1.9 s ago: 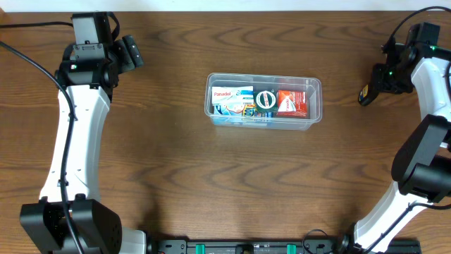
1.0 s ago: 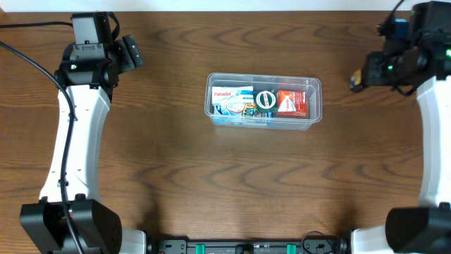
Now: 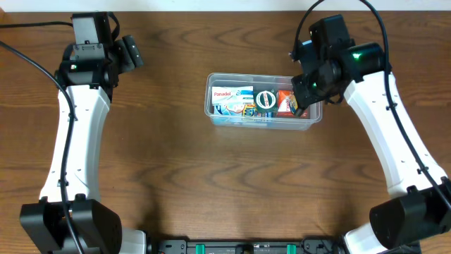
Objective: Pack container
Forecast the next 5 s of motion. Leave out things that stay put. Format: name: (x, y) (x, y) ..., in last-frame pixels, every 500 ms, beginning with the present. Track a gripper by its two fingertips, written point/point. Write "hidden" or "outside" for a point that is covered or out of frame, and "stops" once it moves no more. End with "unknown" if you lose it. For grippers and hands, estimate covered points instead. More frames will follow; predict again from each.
small dark bottle with white cap: (297, 103) (295, 110) (293, 113) (292, 116) (290, 119) (290, 124) (290, 128) (290, 128) (290, 128) (290, 126) (292, 121)
clear plastic container: (263, 101) (263, 102) (263, 103) stops
red medicine box: (291, 103) (291, 105) (291, 107) (292, 108) (292, 109) (293, 115) (294, 118) (294, 118) (294, 118) (294, 116) (293, 112)
dark green box with round logo: (266, 100) (266, 102) (266, 103) (266, 103) (266, 104) (267, 108) (267, 110) (267, 110) (267, 110) (267, 109) (267, 106)
robot's right gripper: (298, 95)/(306, 92) (295, 104)/(303, 101) (294, 106)/(301, 103) (295, 117)/(300, 111) (289, 120)/(291, 114) (286, 132)/(293, 109) (285, 115)/(297, 89) (314, 100)/(314, 100) (315, 149)/(315, 149) (308, 147)/(308, 147) (308, 140)/(308, 140)

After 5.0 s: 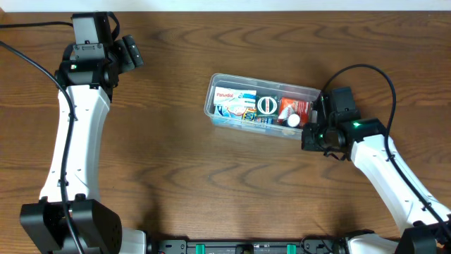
small dark bottle with white cap: (292, 121) (293, 115) stops
red medicine box: (293, 112) (293, 105) stops
robot's right gripper: (308, 140)/(308, 140) (311, 124)/(311, 124) (328, 117)/(328, 117) (372, 179)/(374, 178) (381, 218)/(382, 218) (364, 218)/(412, 203) (333, 160)/(373, 150) (329, 152)/(365, 149) (325, 141)/(364, 135) (306, 151)/(343, 139) (305, 152)/(342, 138)

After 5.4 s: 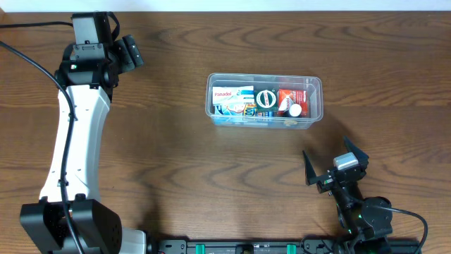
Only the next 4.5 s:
robot's left gripper: (92, 60)/(129, 48) (91, 81)/(129, 69) (99, 151)/(135, 138) (108, 153)/(142, 142) (106, 151)/(142, 141) stops

